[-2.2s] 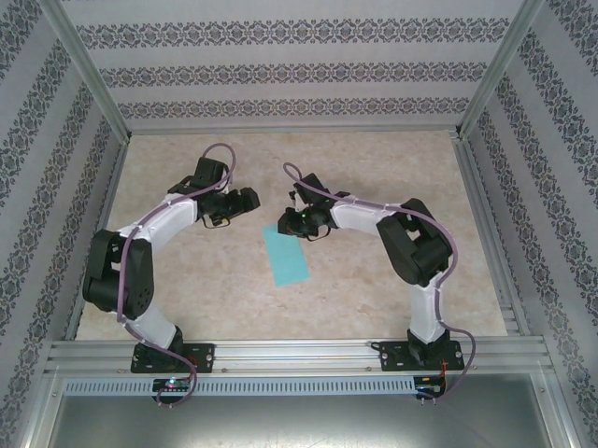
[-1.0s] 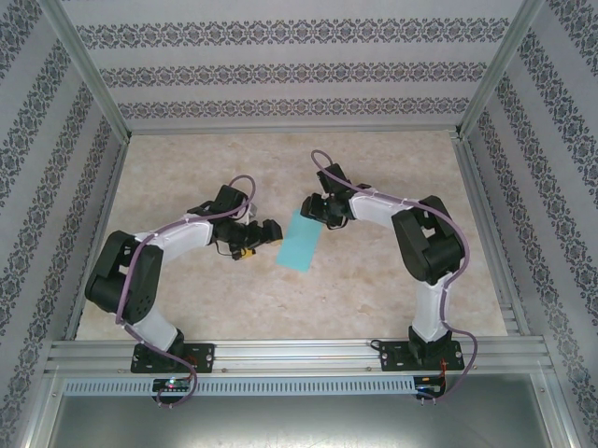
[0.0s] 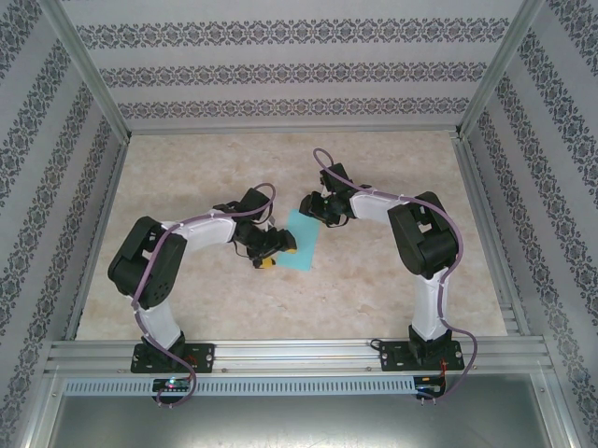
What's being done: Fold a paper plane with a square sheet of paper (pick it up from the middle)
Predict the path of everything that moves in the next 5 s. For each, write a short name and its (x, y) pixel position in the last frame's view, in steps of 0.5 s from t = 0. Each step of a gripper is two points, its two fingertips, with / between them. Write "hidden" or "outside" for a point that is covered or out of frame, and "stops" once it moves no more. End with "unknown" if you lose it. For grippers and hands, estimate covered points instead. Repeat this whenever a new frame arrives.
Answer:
robot's left gripper: (275, 263)/(294, 253) (275, 264)/(294, 253) (285, 257)/(300, 248) (288, 250)/(300, 245) (290, 252)/(297, 249) (288, 259)/(294, 256) (291, 253)/(296, 250) (295, 249)/(305, 244) stops
robot's right gripper: (304, 211)/(315, 216) (304, 211)/(314, 216) (304, 211)/(313, 216) (302, 212)/(311, 216) (305, 222)/(311, 225) (300, 240)/(303, 241) (300, 240)/(302, 241) (298, 237)/(303, 240) (307, 234)/(314, 239) (303, 240)/(309, 244) (306, 244)/(309, 246)

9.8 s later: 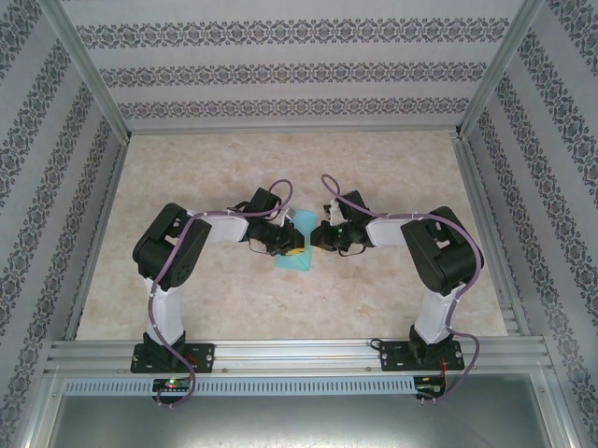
robot's left gripper: (303, 251)/(306, 249) (302, 252)/(305, 250) (302, 252)/(305, 251) (301, 252)/(304, 251) (301, 252)/(304, 250) (299, 244)/(302, 243) (293, 245)/(296, 244) (272, 234)/(274, 233) (294, 240)/(295, 240) (293, 245)/(294, 245) (276, 236)/(277, 236)

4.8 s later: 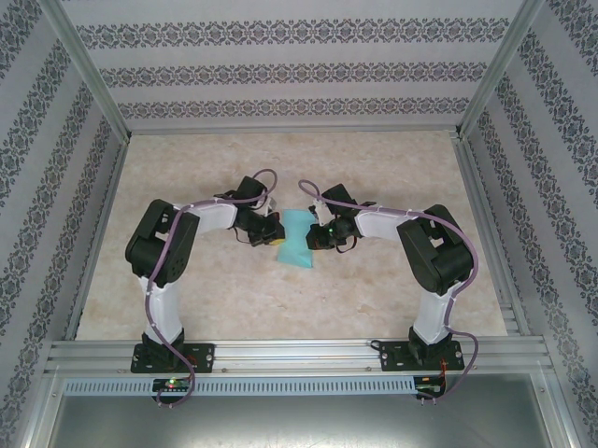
robot's right gripper: (311, 246)/(312, 246) (311, 245)/(312, 245) (306, 242)/(308, 242) (299, 257)/(301, 256) (301, 260)/(302, 260) (303, 262)/(304, 262) (304, 263)/(305, 263) (312, 266)/(312, 266) (299, 255)/(299, 255) (299, 256)/(299, 256) (317, 271)/(317, 271)

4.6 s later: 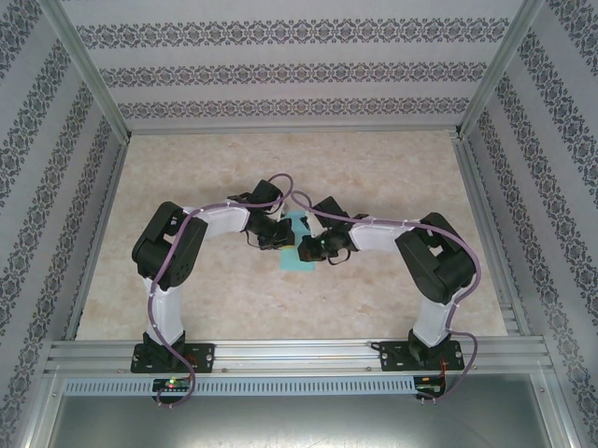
robot's left gripper: (291, 247)/(292, 246) (291, 247)/(292, 247) (291, 247)/(292, 247) (291, 247)/(292, 247) (292, 246)/(293, 246) (274, 225)/(289, 219) (260, 239)/(284, 227) (271, 240)/(290, 228) (288, 247)/(299, 238) (294, 240)/(301, 233) (298, 242)/(302, 237)
robot's right gripper: (301, 257)/(302, 257) (318, 273)/(319, 273) (298, 253)/(298, 253) (301, 259)/(302, 259) (322, 263)/(322, 263) (308, 233)/(321, 238) (303, 235)/(311, 236) (306, 237)/(306, 237) (311, 231)/(311, 231) (311, 234)/(311, 234) (309, 234)/(316, 235)

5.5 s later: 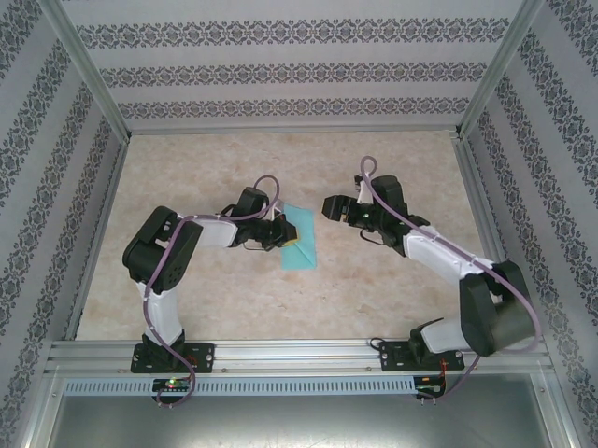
turquoise folded paper: (298, 238) (275, 200) (248, 201) hidden (287, 226) (287, 226) (286, 228) (285, 231) (293, 238) stops
robot's left gripper: (299, 238)/(299, 238) (279, 201)/(279, 201) (259, 209)/(260, 210) (276, 223)/(278, 224) (294, 215)/(316, 225) (237, 224)/(263, 216) (211, 230)/(238, 215) (217, 229)/(243, 215) (248, 230)/(264, 221) (284, 233)/(290, 230) (285, 235)/(289, 233)
robot's right gripper: (324, 205)/(341, 210) (353, 197)/(379, 208) (360, 199)/(387, 210) (367, 203)/(393, 216) (365, 203)/(391, 217) (301, 199)/(315, 204) (256, 228)/(267, 229) (265, 249)/(276, 246) (287, 243)/(302, 241) (301, 246)/(317, 251) (298, 253)/(311, 258)

